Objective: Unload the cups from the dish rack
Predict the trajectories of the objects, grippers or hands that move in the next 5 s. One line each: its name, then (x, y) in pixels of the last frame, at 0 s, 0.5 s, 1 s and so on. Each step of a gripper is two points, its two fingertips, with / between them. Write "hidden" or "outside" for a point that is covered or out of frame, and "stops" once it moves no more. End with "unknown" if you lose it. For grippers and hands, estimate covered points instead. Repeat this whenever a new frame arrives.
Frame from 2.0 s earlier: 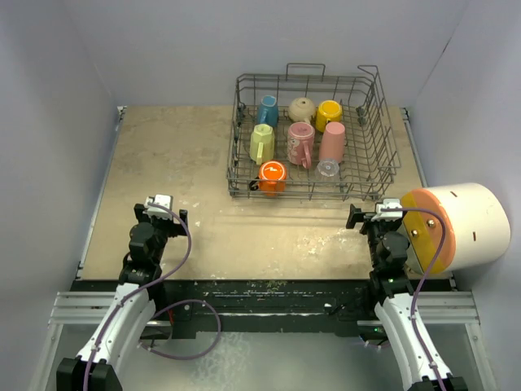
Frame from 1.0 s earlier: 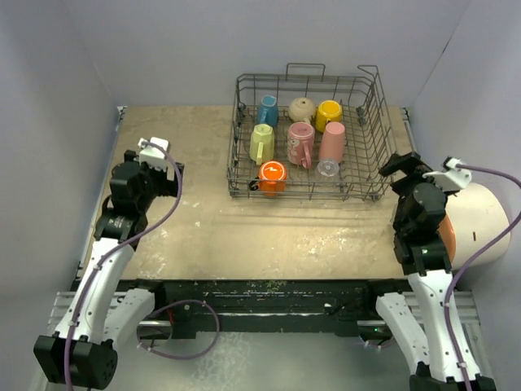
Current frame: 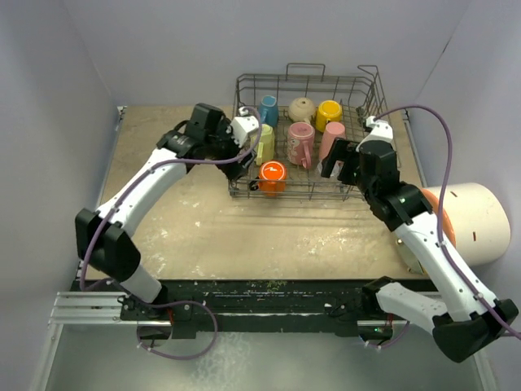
clear drinking glass: (327, 173) (327, 173) (327, 173) (327, 173) (327, 173) (327, 173) (327, 173) (327, 173) (327, 173) (327, 176) (318, 194)
light green mug: (261, 143) (261, 143) (261, 143) (261, 143) (261, 143) (261, 143) (261, 143) (261, 143) (261, 143) (259, 145) (254, 159)
pink patterned mug: (300, 144) (300, 144) (300, 144) (300, 144) (300, 144) (300, 144) (300, 144) (300, 145) (300, 145) (299, 148) (294, 164)
grey wire dish rack: (312, 136) (312, 136) (312, 136) (312, 136) (312, 136) (312, 136) (312, 136) (312, 137) (312, 138) (309, 141) (302, 158)
blue mug: (268, 112) (268, 112) (268, 112) (268, 112) (268, 112) (268, 112) (268, 112) (268, 113) (267, 113) (266, 116) (263, 129)
round beige mug: (302, 110) (302, 110) (302, 110) (302, 110) (302, 110) (302, 110) (302, 110) (302, 111) (301, 112) (300, 116) (299, 129)
yellow mug: (329, 116) (329, 116) (329, 116) (329, 116) (329, 116) (329, 116) (329, 116) (329, 116) (329, 116) (328, 121) (327, 136)
plain pink tumbler: (332, 143) (332, 143) (332, 143) (332, 143) (332, 143) (332, 143) (332, 143) (332, 144) (332, 144) (332, 147) (327, 163)
robot's left gripper: (230, 151)/(246, 172) (249, 158)/(260, 175) (255, 160)/(264, 174) (254, 157)/(263, 176) (259, 158)/(264, 178) (260, 165)/(264, 179) (263, 166)/(266, 182) (265, 182)/(266, 187) (264, 178)/(265, 181) (258, 172)/(259, 175) (245, 195)/(247, 198)
robot's right gripper: (324, 160)/(355, 165) (326, 167)/(354, 172) (327, 167)/(355, 171) (323, 168)/(352, 172) (317, 168)/(346, 170) (317, 167)/(345, 170) (317, 166)/(346, 169) (314, 166)/(340, 168) (311, 167)/(338, 169) (304, 153)/(331, 157) (302, 175)/(327, 180)

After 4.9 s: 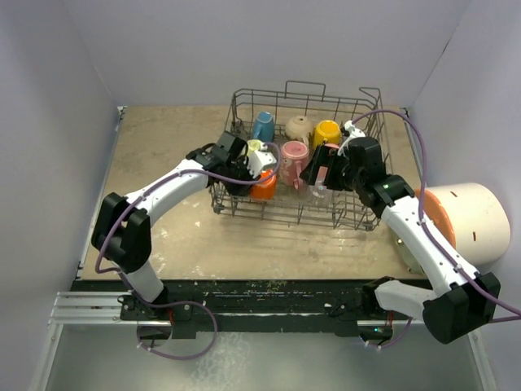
orange mug with black handle: (262, 184) (269, 179) (269, 175) (240, 155) (218, 148) (211, 151) (203, 155) (208, 142) (216, 145) (234, 146) (215, 208)
clear drinking glass: (319, 193) (310, 202) (305, 208) (304, 209) hidden (306, 201) (306, 201) (306, 201) (306, 201) (306, 201) hidden
robot's left gripper: (246, 191)/(248, 194) (254, 187)/(256, 189) (252, 182)/(253, 185) (225, 167)/(227, 169) (202, 160)/(205, 162) (197, 168)/(199, 170) (190, 173)/(193, 175) (201, 162)/(203, 164) (211, 168)/(212, 169) (198, 165)/(210, 179) (151, 166)/(176, 181)
robot's right gripper: (302, 174)/(327, 178) (304, 177)/(330, 182) (306, 178)/(331, 183) (287, 201)/(301, 198) (281, 238)/(295, 235) (292, 213)/(307, 213) (253, 196)/(272, 193) (224, 161)/(238, 163) (219, 151)/(221, 153) (223, 150)/(224, 150) (208, 209)/(209, 208)

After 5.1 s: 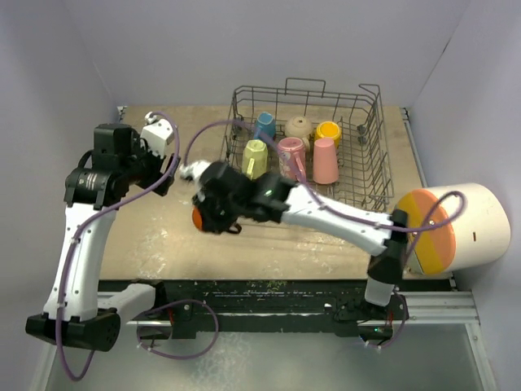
orange mug with black handle: (212, 218) (216, 247) (213, 248) (212, 248) (212, 248) (212, 248) (205, 244) (183, 217) (182, 168) (179, 160) (178, 157)
robot's left gripper: (148, 165)/(173, 179) (108, 174)/(137, 181) (116, 176)/(144, 185) (142, 186)/(163, 199) (189, 209)/(198, 231) (204, 220)/(209, 242) (202, 226)/(203, 231) (174, 206)/(175, 208) (170, 158)/(171, 159) (156, 139)/(176, 152) (150, 120)/(175, 138)
robot's right gripper: (205, 226)/(207, 225) (215, 260)/(215, 259) (204, 262)/(208, 252) (221, 201)/(242, 185) (272, 220)/(291, 217) (282, 222)/(298, 222) (301, 215)/(314, 217) (324, 207)/(336, 212) (330, 182)/(352, 189) (316, 163)/(344, 167) (299, 179)/(328, 175)

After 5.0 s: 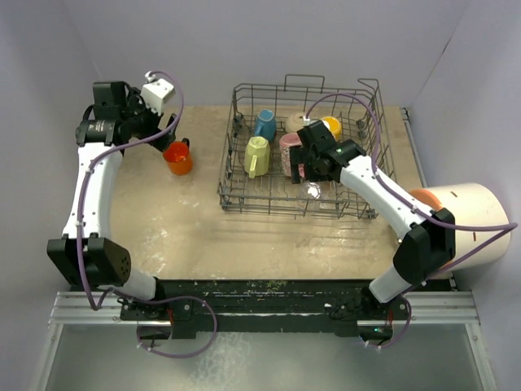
clear drinking glass: (310, 195) (310, 195) (310, 195) (301, 169) (267, 165) (234, 176) (213, 189) (199, 183) (179, 162) (153, 187) (150, 176)
robot's left gripper: (149, 120)/(175, 137) (167, 162)/(188, 179) (176, 170)/(195, 190) (179, 165)/(196, 190) (186, 153)/(198, 189) (190, 151)/(199, 189) (194, 158)/(199, 184) (197, 173)/(198, 174) (169, 154)/(169, 155) (147, 189)/(147, 190) (141, 176)/(142, 177)
robot's right gripper: (299, 179)/(328, 175) (298, 194)/(325, 189) (296, 196)/(317, 193) (296, 169)/(318, 166) (262, 151)/(278, 151) (233, 168)/(240, 169) (213, 181)/(217, 183) (206, 184)/(209, 187) (252, 146)/(279, 151) (272, 166)/(301, 168) (254, 165)/(282, 165)

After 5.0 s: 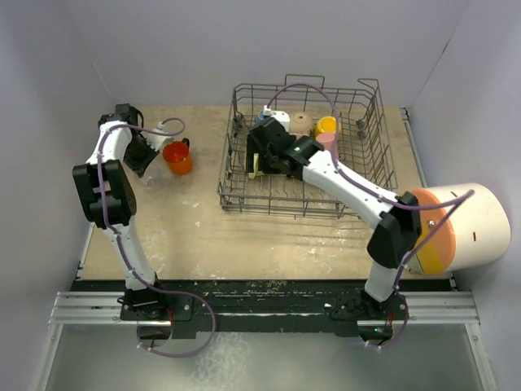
light green mug: (256, 156) (256, 156) hidden hidden (250, 129) (227, 153) (206, 164) (186, 168) (182, 167) (175, 168) (177, 185)
robot's left gripper: (140, 175)/(142, 176) (125, 147)/(146, 164) (130, 148)/(152, 168) (140, 156)/(160, 178) (149, 162)/(166, 189) (167, 163)/(180, 198) (174, 162)/(183, 195) (172, 161)/(175, 171) (170, 161)/(170, 161) (159, 156)/(159, 156) (170, 175)/(170, 175)
robot's right gripper: (252, 165)/(279, 165) (246, 166)/(266, 166) (255, 166)/(259, 166) (256, 160)/(259, 160) (252, 134)/(256, 134) (230, 170)/(234, 171) (209, 179)/(210, 181) (187, 185)/(188, 187) (187, 186)/(194, 200) (253, 161)/(271, 172) (291, 161)/(314, 168)

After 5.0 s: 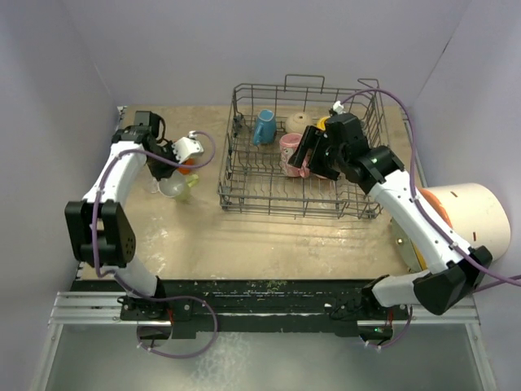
light green mug: (177, 186) (184, 178) (188, 170) (188, 169) (186, 169) (186, 169) (186, 169) (186, 169) hidden (186, 169) (186, 169)
pink patterned mug: (294, 156) (294, 156) (294, 156) (295, 156) (296, 155) (287, 128) (253, 139) (216, 158) (198, 161) (171, 138) (137, 117)
robot's left gripper: (170, 176)/(170, 176) (179, 166)/(179, 166) (182, 154)/(184, 159) (180, 141)/(190, 158) (170, 120)/(185, 145) (172, 142)/(186, 170) (175, 144)/(188, 178) (185, 147)/(193, 182) (186, 151)/(187, 153) (168, 128)/(169, 130) (123, 116)/(125, 118)
robot's right gripper: (290, 161)/(313, 169) (293, 163)/(314, 166) (294, 167)/(313, 166) (294, 164)/(311, 163) (300, 167)/(303, 166) (301, 147)/(305, 147) (248, 157)/(252, 158) (218, 176)/(220, 178) (199, 188)/(200, 191) (227, 161)/(239, 172) (264, 165)/(285, 173)

